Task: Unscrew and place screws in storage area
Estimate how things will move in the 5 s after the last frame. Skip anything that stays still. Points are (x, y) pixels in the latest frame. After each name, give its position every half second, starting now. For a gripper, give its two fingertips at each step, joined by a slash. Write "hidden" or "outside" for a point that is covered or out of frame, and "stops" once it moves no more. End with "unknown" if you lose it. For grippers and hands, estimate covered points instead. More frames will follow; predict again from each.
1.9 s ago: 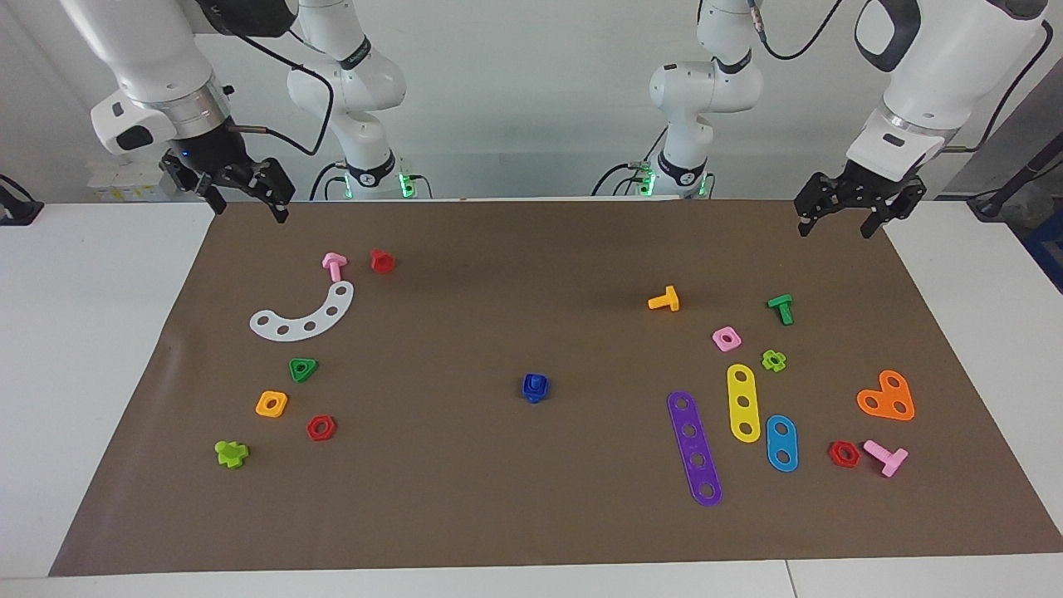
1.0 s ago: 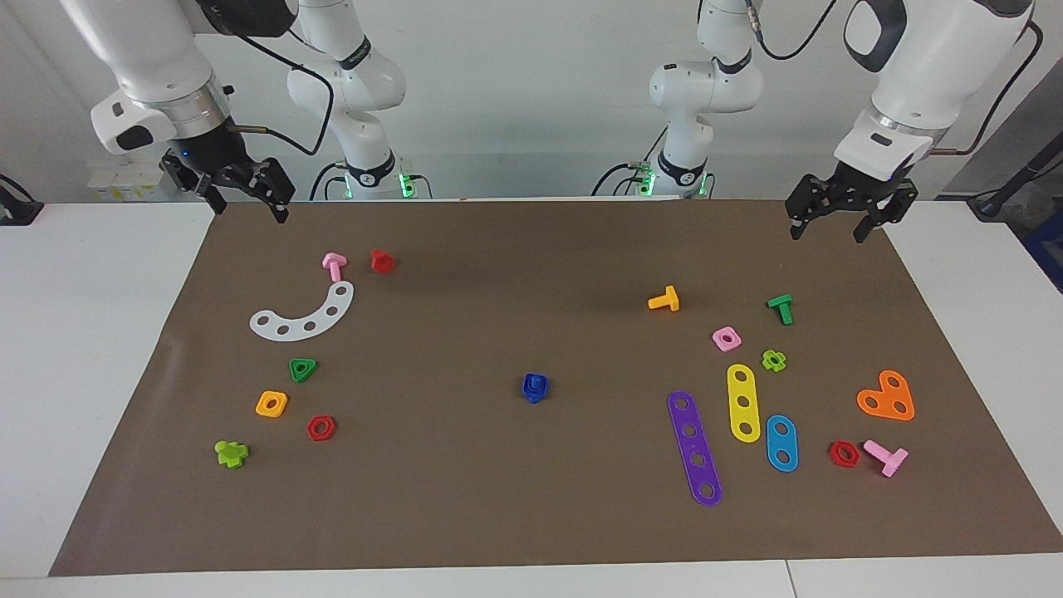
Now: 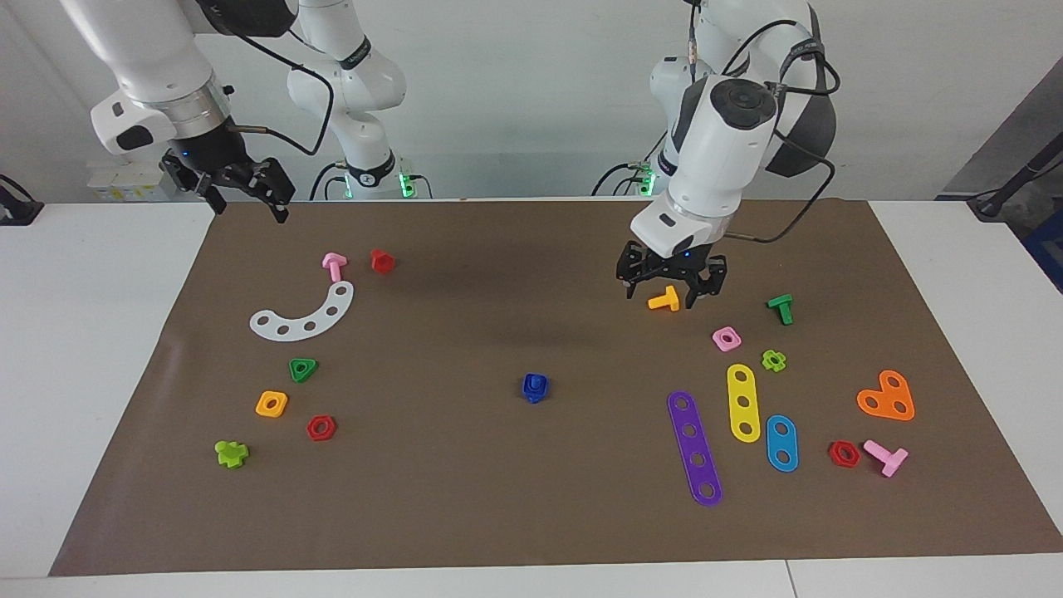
robot's left gripper: (624, 298)/(678, 308) (565, 331)/(615, 342) (534, 361)/(581, 372) (527, 369)/(570, 380) (521, 375)/(559, 385) (520, 381)/(556, 390) (520, 383)/(553, 391) stops

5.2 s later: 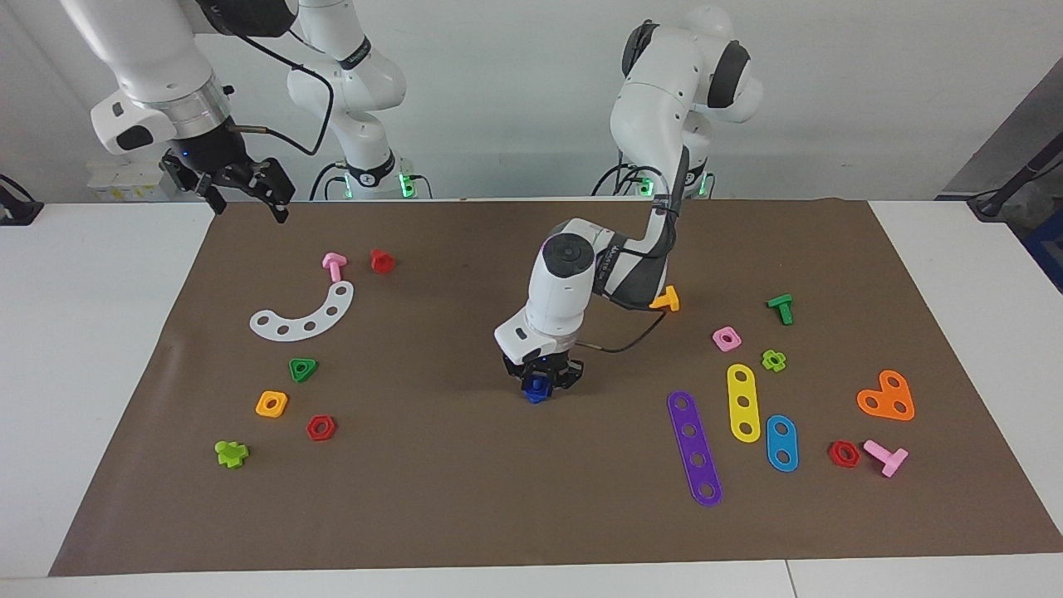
blue square nut: (538, 384) (538, 380) (540, 374) (568, 369) (634, 366) (683, 360) stops
robot's left gripper: (524, 386)/(546, 392) (525, 383)/(548, 387) (527, 375)/(550, 380) (550, 371)/(575, 373) (627, 368)/(652, 371) (679, 353)/(702, 357) (674, 350)/(703, 355) (742, 344)/(789, 345) (810, 299)/(862, 296) (832, 248)/(886, 245) (830, 239)/(885, 237)
robot's right gripper: (222, 209)/(280, 218) (222, 209)/(280, 218) (222, 209)/(280, 218) (222, 209)/(280, 218) (222, 209)/(280, 218) (216, 224)/(276, 231) (368, 256)/(425, 259) (490, 335)/(540, 336) (519, 372)/(565, 369) (526, 382)/(552, 379) (531, 384)/(547, 382)

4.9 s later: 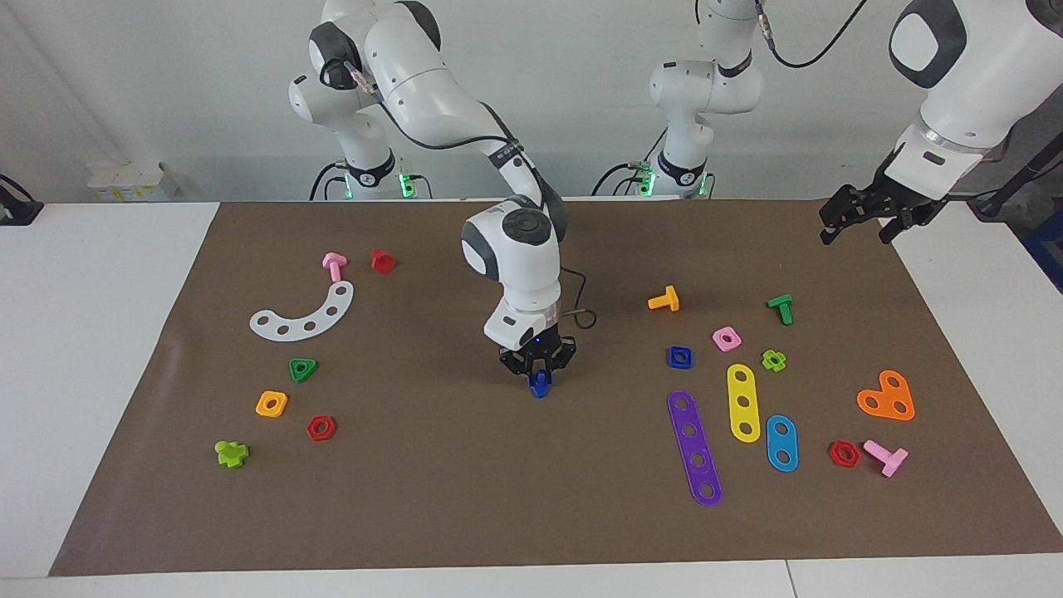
blue triangle-head screw: (540, 384) (540, 384) (520, 382) (378, 371) (317, 376) (327, 380) stops
robot's left gripper: (830, 238)/(885, 237) (824, 239)/(880, 238) (821, 240)/(876, 240) (813, 241)/(868, 242) (801, 248)/(856, 245) (804, 249)/(859, 245) stops
robot's right gripper: (531, 384)/(547, 382) (535, 384)/(545, 383) (516, 382)/(526, 381) (327, 365)/(340, 365) (308, 375)/(319, 375) (317, 380)/(327, 380) (305, 380)/(334, 381) (230, 320)/(285, 326) (208, 228)/(266, 234) (206, 212)/(264, 219) (218, 214)/(277, 221)

